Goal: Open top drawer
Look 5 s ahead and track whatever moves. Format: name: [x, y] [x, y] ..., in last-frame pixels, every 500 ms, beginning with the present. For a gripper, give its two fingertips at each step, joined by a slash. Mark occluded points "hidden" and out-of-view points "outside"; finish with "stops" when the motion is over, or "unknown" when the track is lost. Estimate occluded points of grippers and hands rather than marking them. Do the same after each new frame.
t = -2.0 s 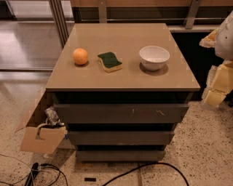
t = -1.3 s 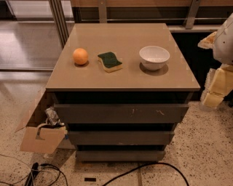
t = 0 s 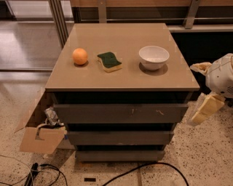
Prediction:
robot gripper with yellow fingers: [191, 68]/[190, 124] [183, 77]/[178, 133] [175, 86]/[168, 138] [165, 96]/[159, 142] [162, 98]/[155, 143] [150, 98]/[142, 140] [141, 98]/[130, 137] [139, 100]/[130, 130] [137, 102]/[130, 123] [135, 105]/[130, 119] [132, 110]/[130, 120]

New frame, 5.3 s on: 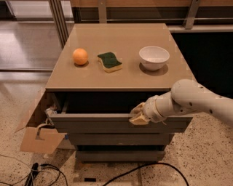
gray top drawer: [121, 114] [121, 114] [121, 114] [121, 115] [121, 115] [121, 116] [121, 118] stops
robot gripper with yellow fingers: [130, 113]/[130, 120] [130, 113]/[130, 120] [131, 109]/[128, 124] [133, 106]/[128, 128] [134, 109]/[130, 125] [134, 114]/[133, 124] [134, 119]/[132, 128] [133, 122]/[132, 130] [133, 122]/[132, 130] [133, 122]/[132, 130] [136, 114]/[132, 140]

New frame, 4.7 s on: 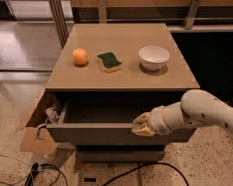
gray top drawer: [121, 120] [121, 120] [121, 120] [120, 120] [120, 121] [120, 125] [120, 128] stops
robot gripper with yellow fingers: [133, 122]/[131, 130] [137, 110]/[133, 146] [137, 108]/[132, 148] [136, 113]/[131, 144] [134, 122]/[131, 139] [134, 131]/[132, 140] [135, 137]/[133, 147] [135, 138]/[133, 148] [135, 138]/[133, 148] [136, 135]/[133, 153] [138, 131]/[133, 158]

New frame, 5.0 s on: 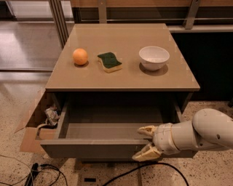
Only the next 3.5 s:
gray top drawer: [120, 128] [120, 129] [120, 132] [120, 134] [120, 136] stops
robot gripper with yellow fingers: [138, 131]/[133, 158] [135, 137]/[133, 149] [135, 141]/[134, 154] [137, 145]/[135, 158] [138, 149]/[136, 162] [138, 149]/[136, 163] [139, 148]/[137, 164] [147, 131]/[143, 185]

